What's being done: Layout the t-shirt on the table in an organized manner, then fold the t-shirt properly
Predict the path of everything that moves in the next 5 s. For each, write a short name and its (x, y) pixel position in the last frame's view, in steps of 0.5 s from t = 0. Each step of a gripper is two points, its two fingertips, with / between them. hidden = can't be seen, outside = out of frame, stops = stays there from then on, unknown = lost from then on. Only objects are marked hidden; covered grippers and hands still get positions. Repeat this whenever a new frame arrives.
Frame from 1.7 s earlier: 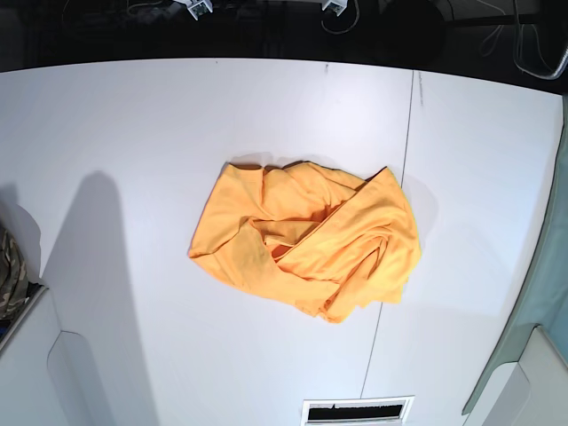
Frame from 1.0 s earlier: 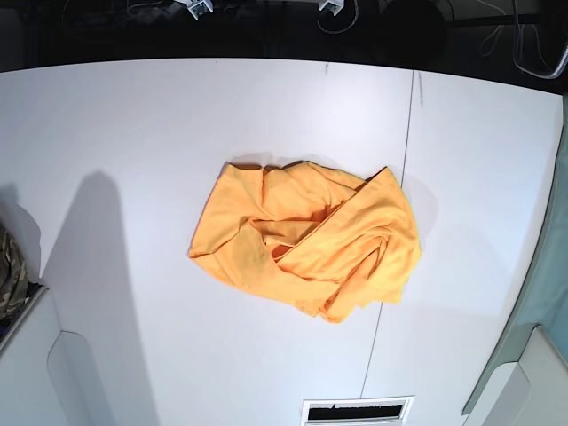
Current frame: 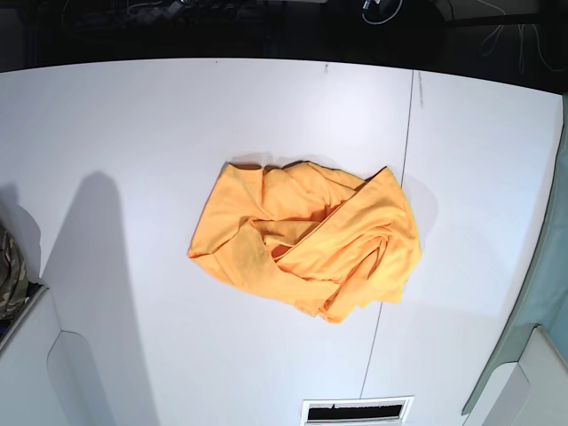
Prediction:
orange t-shirt: (311, 236) (311, 236) (311, 236) (311, 236) (311, 236) (311, 236) (311, 236) (314, 235) (312, 239) (285, 228) (267, 220)
robot's left gripper: outside outside (381, 6)/(367, 1) (437, 66)/(422, 59) (451, 136)/(436, 128) (420, 190)/(395, 177) (410, 203)/(387, 196) (394, 202)/(388, 200) (411, 224)/(409, 223) (389, 197)/(387, 195) (372, 147)/(371, 144)
robot's right gripper: outside outside outside (158, 65)/(155, 66) (188, 174)/(184, 175) (244, 257)/(222, 262) (272, 251)/(253, 256) (285, 234)/(267, 241) (249, 268)/(248, 268) (102, 324)/(101, 324) (69, 244)/(59, 242)

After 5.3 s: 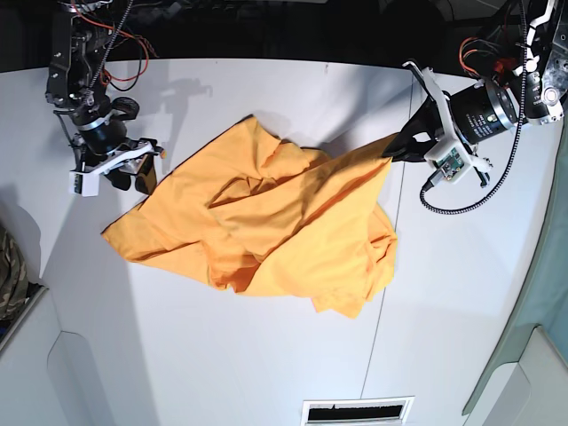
orange t-shirt: (267, 220) (269, 221) (273, 225) (324, 251) (355, 222) (360, 213) (361, 212) (362, 213) (335, 211) (291, 207) (282, 206)
robot's left gripper: (379, 155)/(378, 153) (392, 167)/(391, 165) (504, 259)/(502, 258) (557, 302)/(556, 301) outside/(558, 220) (497, 160)/(483, 154) (471, 130)/(454, 128) (456, 127)/(456, 127) (472, 138)/(472, 138) (453, 128)/(451, 127) (437, 129)/(430, 126)
robot's right gripper: (154, 198)/(134, 194) (180, 209)/(179, 209) (92, 275)/(91, 275) (67, 385)/(67, 385) (163, 351)/(141, 349) (129, 263)/(111, 256) (152, 240)/(130, 230) (205, 259)/(203, 259) (144, 353)/(142, 353) (248, 295)/(223, 305) (134, 295)/(111, 291)

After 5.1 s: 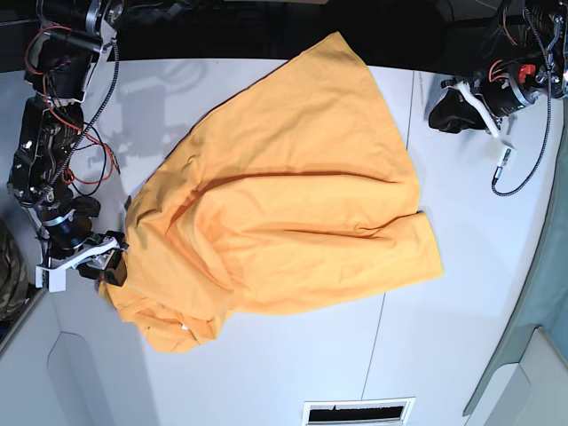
orange t-shirt: (282, 206) (284, 206) (282, 205) (265, 200) (250, 193) (242, 188) (243, 188) (244, 187) (233, 185) (217, 181) (209, 179)
robot's left gripper: (437, 131)/(426, 126) (424, 128)/(409, 123) (425, 124)/(412, 119) (427, 128)/(414, 123) (433, 127)/(420, 121) (443, 132)/(431, 126) (423, 130)/(411, 124) (420, 129)/(408, 123) (416, 126)/(410, 123) (374, 102)/(368, 97) (388, 131)/(382, 127)
robot's right gripper: (126, 286)/(104, 281) (164, 274)/(145, 269) (152, 285)/(151, 285) (102, 218)/(101, 218) (72, 171)/(48, 166) (32, 153)/(5, 139) (70, 153)/(47, 141) (105, 160)/(96, 158) (42, 160)/(40, 160) (23, 132)/outside (20, 148)/outside

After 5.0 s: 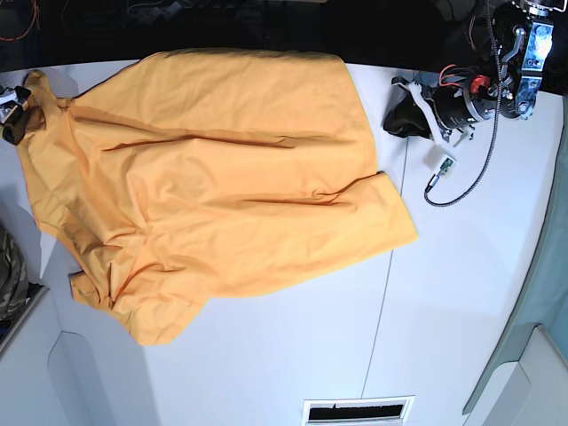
orange t-shirt: (209, 179) (209, 179) (207, 180) (215, 193) (218, 195) (219, 194) (218, 194) (218, 194) (218, 191) (219, 194) (221, 207)
robot's left gripper: (388, 131)/(382, 127) (365, 143)/(359, 139) (331, 142)/(325, 139) (385, 226)/(379, 224) (390, 221)/(377, 217) (412, 174)/(399, 163) (439, 134)/(424, 125) (443, 114)/(428, 107) (402, 88)/(400, 87) (426, 87)/(425, 86) (449, 124)/(448, 123)
robot's right gripper: (20, 148)/outside (25, 197)/(10, 190) (75, 208)/(75, 208) (62, 163)/(62, 163) (55, 219)/(55, 219) (7, 163)/outside (12, 93)/outside (69, 83)/(50, 81) (72, 82)/(71, 82) (29, 93)/(28, 93) (1, 97)/outside

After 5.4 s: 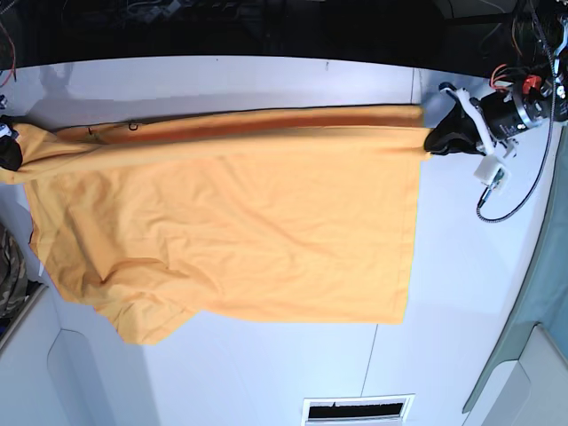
orange t-shirt: (224, 218) (224, 222) (224, 222) (224, 205) (224, 188) (224, 174) (225, 172) stops
robot's left gripper: (425, 154)/(423, 153) (425, 168)/(409, 158) (451, 135)/(436, 132) (422, 137)/(407, 137) (399, 120)/(397, 119) (419, 86)/(417, 85) (471, 129)/(455, 121) (446, 185)/(429, 177) (464, 229)/(448, 231) (419, 229)/(403, 230) (399, 227)/(398, 227)
robot's right gripper: (20, 175)/(19, 175) (57, 198)/(37, 189) (13, 144)/outside (32, 175)/(22, 158) (46, 154)/(46, 153) (38, 105)/(37, 105) outside (23, 233)/(8, 226) (27, 222)/(6, 211) (58, 229)/(37, 219) (69, 229)/(67, 229)

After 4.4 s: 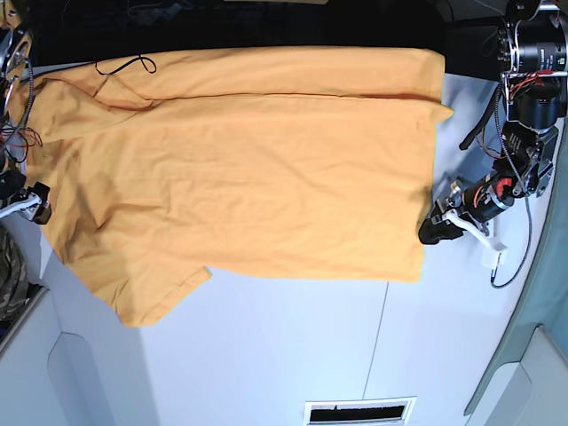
orange t-shirt: (226, 170) (226, 170) (221, 161) (218, 151) (218, 144) (219, 143) (220, 143) (223, 140) (238, 118) (233, 111) (231, 111)
robot's left gripper: (429, 231)/(414, 234) (402, 228)/(400, 228) (408, 225)/(406, 224) (407, 167)/(406, 166) (408, 166)/(407, 165) (407, 155)/(406, 154) (407, 157)/(406, 156) (406, 156)/(405, 155) (425, 124)/(424, 123) (426, 113)/(421, 108) (422, 112)/(414, 105)
robot's right gripper: (50, 224)/(29, 214) (74, 229)/(58, 225) (60, 239)/(59, 239) (34, 181)/(33, 181) (19, 241)/(0, 232) (71, 241)/(51, 236) (89, 245)/(87, 245) (79, 254)/(78, 254) (74, 204)/(73, 204) (105, 118)/(104, 119) (116, 116)/(94, 119)

